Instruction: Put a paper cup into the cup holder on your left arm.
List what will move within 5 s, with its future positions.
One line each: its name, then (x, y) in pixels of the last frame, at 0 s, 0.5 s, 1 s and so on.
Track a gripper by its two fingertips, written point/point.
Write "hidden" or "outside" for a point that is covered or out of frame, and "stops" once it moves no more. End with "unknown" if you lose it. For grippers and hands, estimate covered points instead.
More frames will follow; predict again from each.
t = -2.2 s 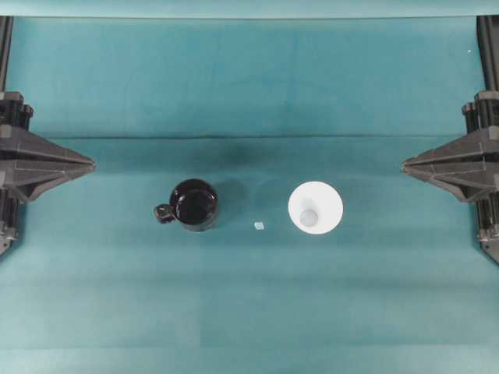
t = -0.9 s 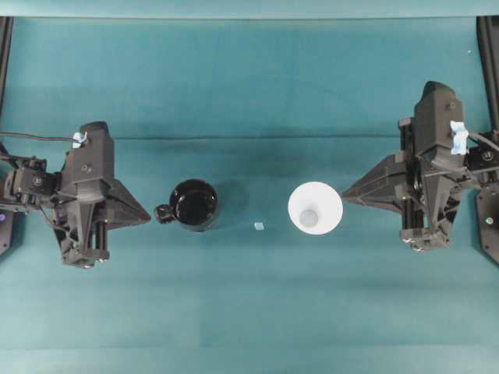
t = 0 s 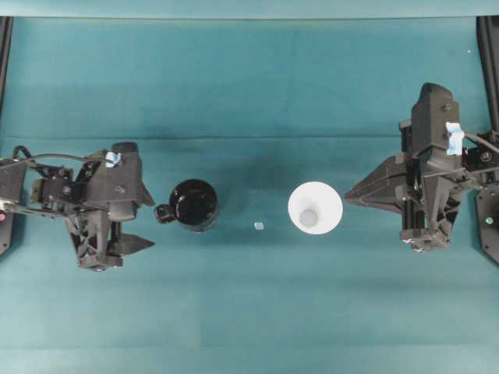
black cup holder with handle: (191, 205) (191, 205) (191, 205) (192, 205) (193, 204) (228, 200) (253, 198) (255, 201) stops
robot's left gripper: (156, 198)/(156, 249) (161, 181)/(165, 229) (165, 185)/(169, 232) (170, 188)/(175, 230) (172, 202)/(174, 216) (210, 194)/(210, 209) (239, 193)/(239, 208) (236, 197)/(237, 211) stops
robot's right gripper: (351, 197)/(351, 195) (352, 198)/(352, 196) (352, 197)/(352, 195) (354, 197)/(354, 195) (355, 196)/(355, 194) (358, 194)/(358, 192) (360, 195)/(360, 193) (363, 195)/(363, 194) (365, 195)/(366, 193) stops

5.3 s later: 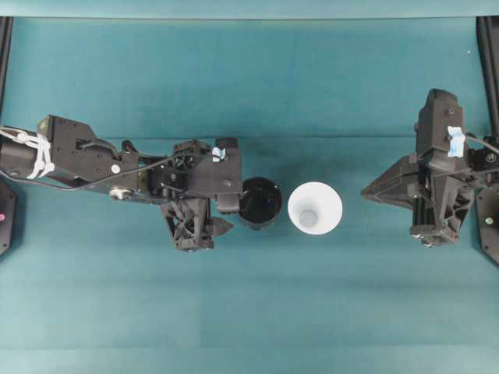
white paper cup: (315, 207) (315, 207) (315, 207) (315, 207) (317, 208) (319, 211) (321, 213) (310, 200) (285, 185) (266, 182) (260, 187)
robot's left gripper: (234, 185)/(235, 229) (234, 184)/(235, 230) (211, 179)/(212, 228) (175, 183)/(177, 232) (176, 183)/(177, 232) (179, 182)/(181, 231) (180, 182)/(182, 230) stops
robot's right gripper: (369, 194)/(369, 193) (369, 182)/(369, 178) (342, 194)/(359, 149) (312, 204)/(330, 160) (314, 218)/(330, 173) (311, 208)/(321, 181) (323, 195)/(323, 195) (315, 181)/(315, 181) (290, 165)/(290, 165) (271, 162)/(271, 162) (264, 168)/(264, 168)

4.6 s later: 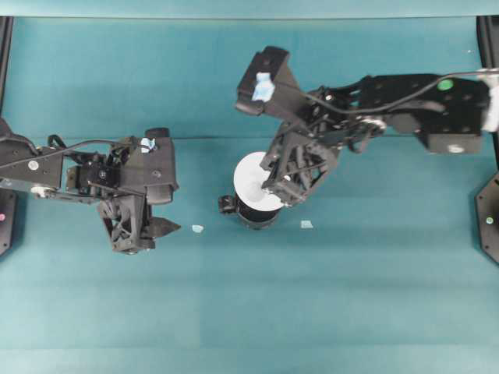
white paper cup: (263, 182) (261, 188) (265, 192) (264, 192) (263, 194) (260, 198) stops
robot's right gripper: (268, 164)/(269, 164) (270, 170)/(270, 170) (270, 174)/(270, 174) (271, 175)/(272, 174) (271, 178)/(273, 173) (260, 195)/(277, 161) (259, 198)/(279, 158) (263, 195)/(282, 154) (269, 197)/(287, 155) (275, 201)/(291, 158) (285, 203)/(299, 158)

